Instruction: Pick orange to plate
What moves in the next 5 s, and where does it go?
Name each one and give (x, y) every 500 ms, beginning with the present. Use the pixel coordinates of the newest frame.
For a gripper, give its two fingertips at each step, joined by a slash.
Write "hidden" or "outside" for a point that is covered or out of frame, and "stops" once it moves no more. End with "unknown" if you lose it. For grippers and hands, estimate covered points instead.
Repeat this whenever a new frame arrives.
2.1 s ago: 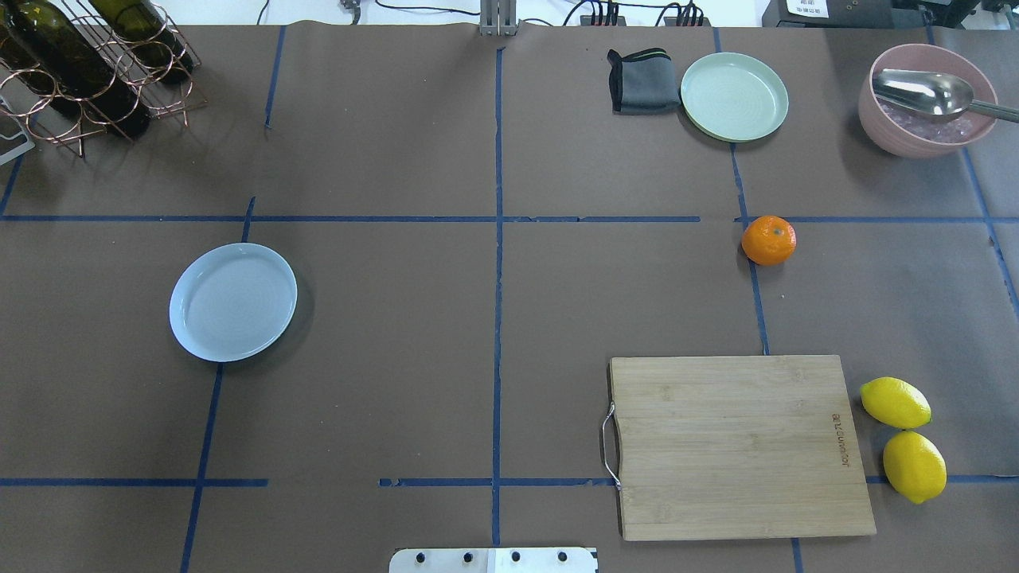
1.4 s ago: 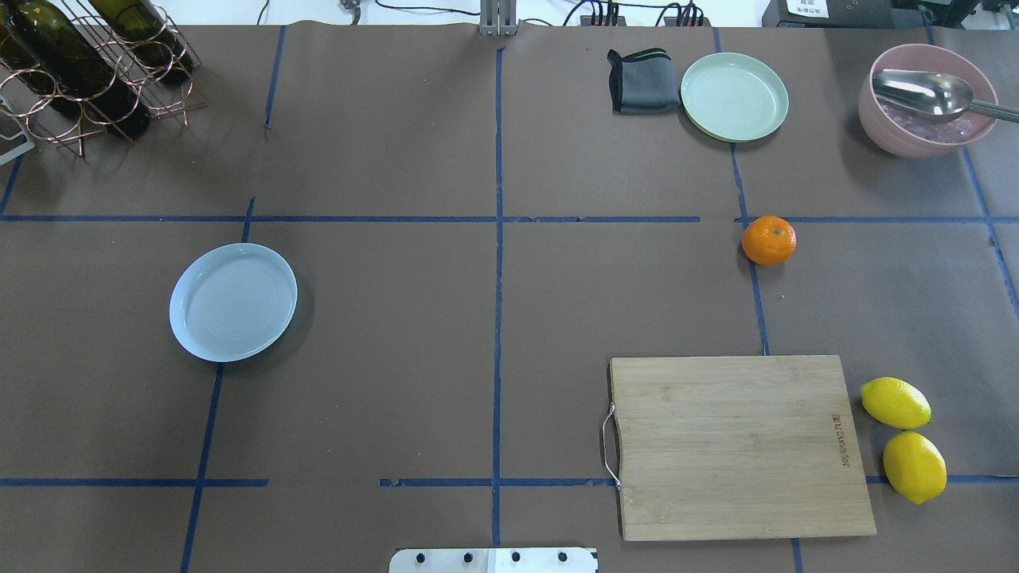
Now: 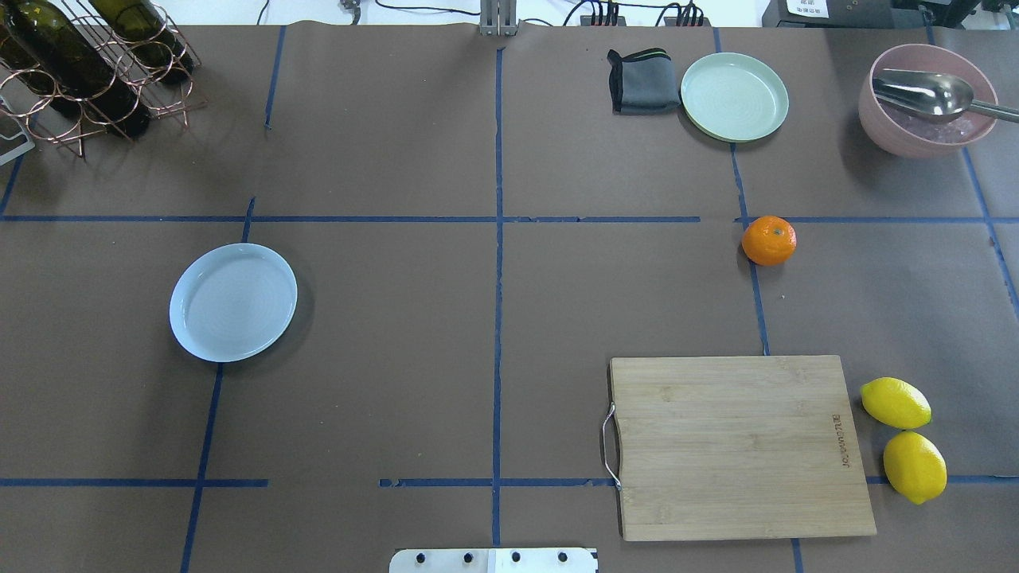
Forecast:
light blue plate: (232, 302) (232, 302) (232, 302) (232, 302) (233, 302) (257, 296) (344, 273) (431, 249) (484, 244) (501, 260) (505, 263)
robot's left gripper: outside (12, 202)/(66, 211) (104, 257)/(157, 256) (139, 285)/(183, 284) (156, 298)/(193, 298) (181, 299)/(183, 299) (255, 266)/(256, 266) (378, 228)/(379, 228) (435, 242)/(437, 242) (446, 260)/(449, 260) (385, 236)/(423, 239)

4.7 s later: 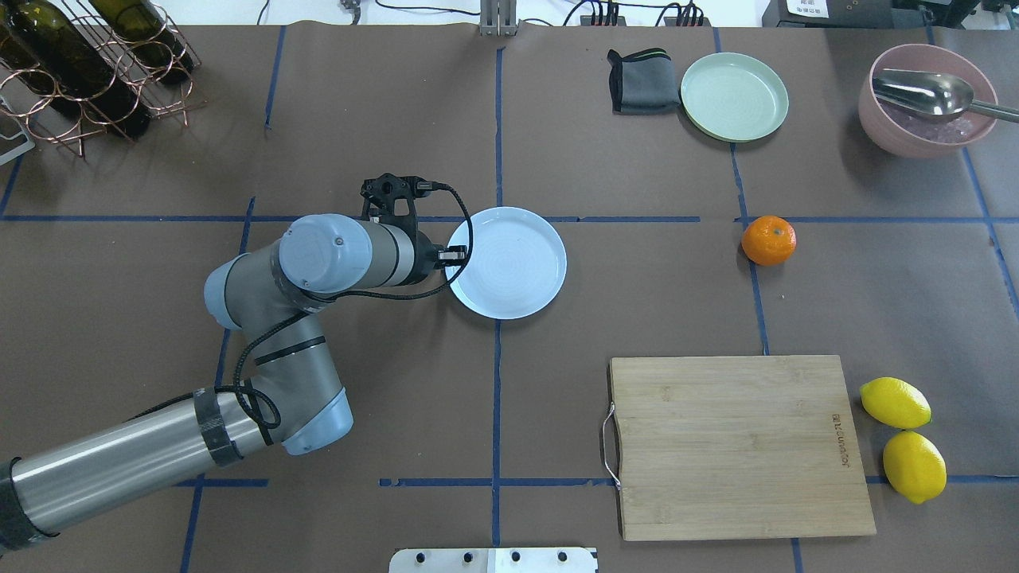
orange: (769, 240) (769, 240) (769, 240) (769, 240) (769, 240) (769, 240) (769, 240) (769, 240) (769, 240) (751, 236) (700, 222)
robot's left gripper: (436, 258)/(449, 258) (293, 197)/(349, 212) outside/(57, 148) outside outside stops
robot's right gripper: outside outside outside outside (1017, 192)/outside (846, 206)/(902, 188) (766, 212)/(820, 196) (742, 231)/(794, 215) (741, 241)/(792, 225) (738, 250)/(786, 234) (696, 231)/(738, 220)

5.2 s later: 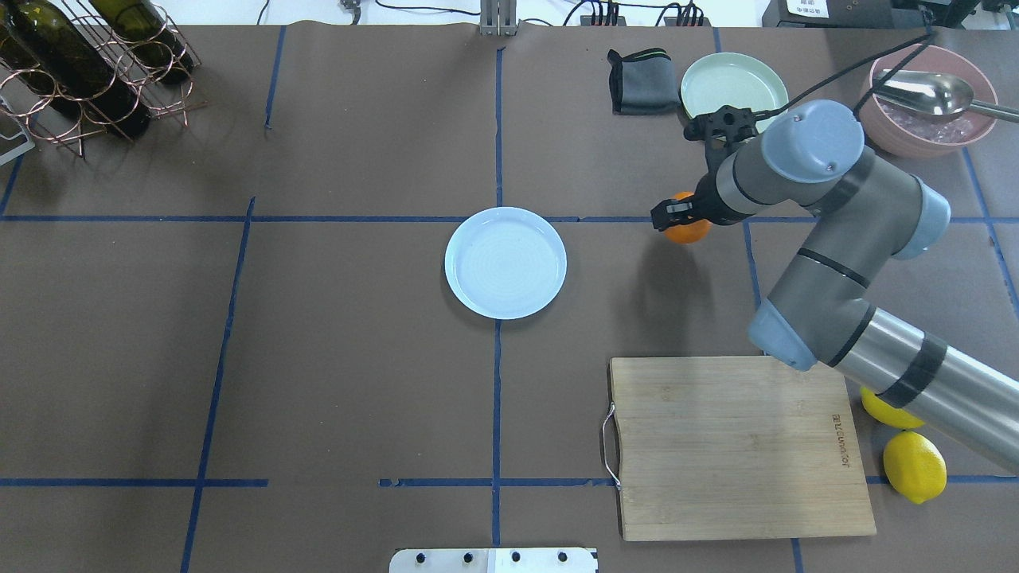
orange: (685, 218) (581, 230) (507, 247) stops
robot's right gripper: (657, 224)/(700, 217) (540, 223)/(586, 221) (483, 250)/(528, 249) (477, 260)/(525, 258) (486, 223)/(545, 220) (637, 134)/(693, 118) (893, 111)/(939, 86) outside outside outside outside

